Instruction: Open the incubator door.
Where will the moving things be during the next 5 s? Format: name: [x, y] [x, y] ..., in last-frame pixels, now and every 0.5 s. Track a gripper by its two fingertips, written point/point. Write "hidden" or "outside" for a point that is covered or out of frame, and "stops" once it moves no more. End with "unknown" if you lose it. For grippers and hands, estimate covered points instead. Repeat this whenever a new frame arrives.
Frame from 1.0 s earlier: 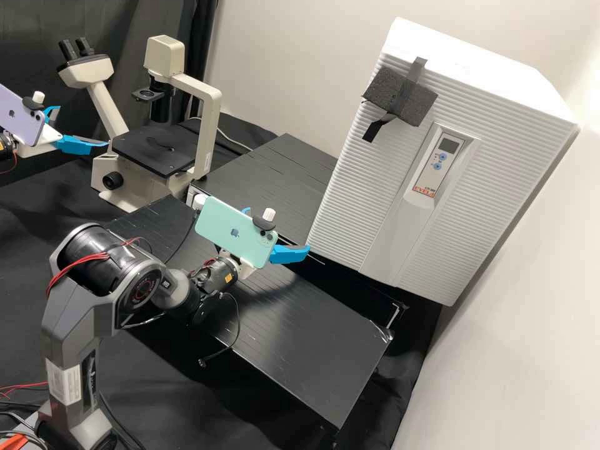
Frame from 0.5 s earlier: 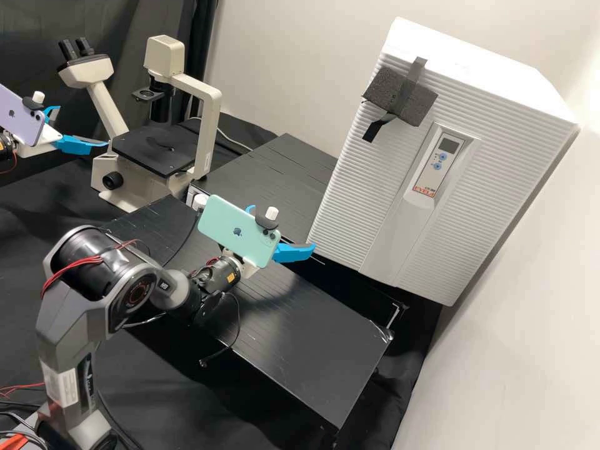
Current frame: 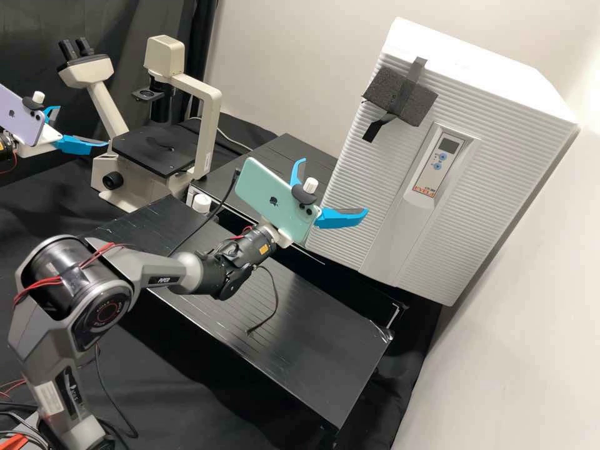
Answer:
white ribbed incubator door: [429, 181] [429, 181] [429, 181] [429, 181] [429, 181] [429, 181] [430, 182] [434, 188] [438, 193] [446, 203] [452, 211]
robot's right gripper: [361, 213]/[301, 165] [387, 205]/[329, 153] [390, 196]/[331, 145] [384, 195]/[341, 157] [384, 195]/[341, 158] [383, 194]/[339, 158] [384, 195]/[339, 160] [385, 201]/[339, 165] [387, 240]/[324, 180] [391, 276]/[339, 197] [389, 326]/[356, 228]

